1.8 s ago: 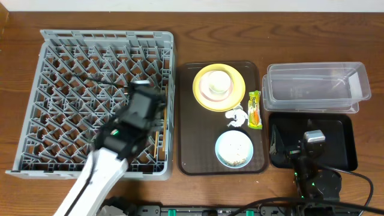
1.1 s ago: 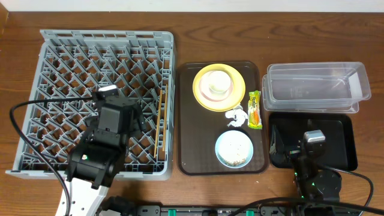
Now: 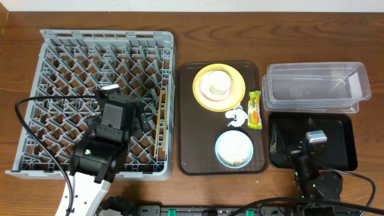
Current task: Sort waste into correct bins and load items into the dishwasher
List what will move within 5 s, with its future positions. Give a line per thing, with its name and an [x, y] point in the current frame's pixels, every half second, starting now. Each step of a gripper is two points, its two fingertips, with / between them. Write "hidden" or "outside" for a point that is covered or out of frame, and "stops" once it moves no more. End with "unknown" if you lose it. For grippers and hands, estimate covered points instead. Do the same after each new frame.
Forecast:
light blue bowl: [234, 149] [234, 149] [234, 149] [234, 149] [234, 149] [234, 149] [234, 149] [234, 149] [237, 143] [240, 138] [262, 128]
right gripper: [275, 124]/[311, 119] [278, 133]/[296, 122] [282, 143]/[282, 126] [272, 144]/[274, 125] [262, 145]/[266, 125] [239, 144]/[245, 124] [224, 154]/[238, 137] [222, 158]/[233, 146] [225, 154]/[232, 145] [227, 149]/[232, 144] [247, 135]/[250, 131]

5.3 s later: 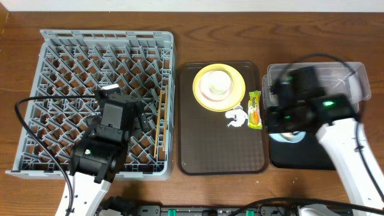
light blue bowl: [287, 123] [305, 133] [308, 131] [312, 130] [316, 126] [315, 126] [313, 128] [310, 131] [307, 133] [291, 129] [247, 120]
rice and food scraps: [288, 128] hidden hidden [308, 154] [308, 152] [308, 151] [308, 150] [308, 149] [309, 148] stops
right gripper: [272, 124]/[274, 119] [295, 128]/[296, 125] [302, 128]/[303, 125] [308, 127]/[310, 124] [311, 124]/[314, 121] [311, 124]/[313, 121] [310, 124]/[313, 121] [309, 126]/[311, 123] [305, 126]/[307, 123] [280, 127]/[282, 123] [238, 130]/[240, 126]

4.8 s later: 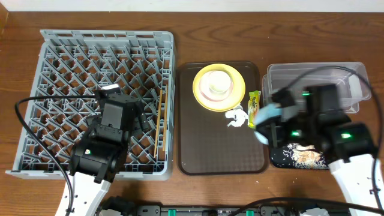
light blue bowl: [268, 123] [216, 116] [207, 130] [201, 135] stops
crumpled white napkin: [236, 116] hidden [236, 116] [236, 116] hidden [236, 116] [235, 118] [234, 122] [235, 125] stops
yellow-green snack wrapper: [254, 110] [254, 110] [254, 110] [254, 110] [254, 110] [254, 110] [252, 111] [250, 114] [253, 118] stops
right gripper: [256, 129]/[257, 125] [210, 131]/[213, 127] [198, 142]/[202, 137] [199, 141]/[205, 134] [231, 121]/[239, 109] [238, 119]/[250, 107] [236, 121]/[248, 111] [234, 125]/[247, 116] [235, 125]/[247, 116] [235, 123]/[246, 115] [234, 126]/[241, 120]

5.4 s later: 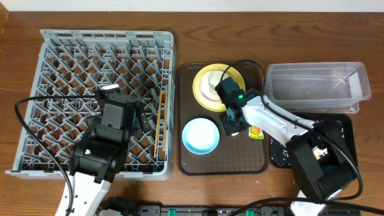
crumpled white napkin: [236, 126] hidden hidden hidden [298, 91] stops
yellow-green snack wrapper: [255, 119] [255, 119] [255, 119] [255, 119] [255, 119] [255, 119] [255, 119] [255, 121] [254, 126] hidden [323, 95]
right gripper: [233, 128]/[238, 124] [266, 108]/[270, 103] [291, 93]/[294, 86] [278, 101]/[280, 87] [246, 124]/[253, 109] [242, 128]/[256, 116] [245, 128]/[258, 118] [248, 128]/[257, 121] [250, 129]/[256, 125] [269, 114]/[272, 110] [307, 98]/[310, 93]

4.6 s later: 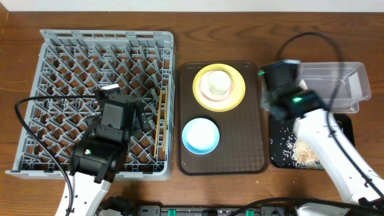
yellow-green snack wrapper: hidden [323, 95] [314, 96] hidden [313, 96] stops
left gripper: [94, 112]/[143, 118] [94, 112]/[143, 118] [94, 112]/[143, 118] [94, 112]/[143, 118] [94, 112]/[143, 118] [94, 112]/[143, 118] [94, 112]/[143, 118] [117, 108]/[154, 117] [157, 103]/[171, 114] [193, 124]/[199, 139] [203, 128]/[209, 149]
right gripper: [273, 110]/[277, 106] [316, 95]/[318, 90] [305, 92]/[309, 78] [289, 109]/[292, 92] [288, 127]/[293, 107] stops

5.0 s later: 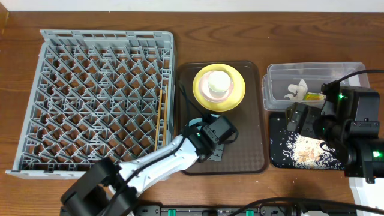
light blue bowl: [200, 136] [197, 136] [193, 141] [194, 142] [196, 144] [195, 144] [195, 144] hidden hidden [201, 132] [193, 108]
left gripper: [203, 128]/[209, 149] [202, 131]/[207, 148] [202, 138]/[206, 148] [205, 131]/[209, 143] [204, 114]/[208, 129] [190, 92]/[190, 100] [203, 121]/[202, 130] [205, 133]/[214, 151] [206, 136]/[212, 147] [215, 132]/[218, 136] [202, 105]/[204, 109]

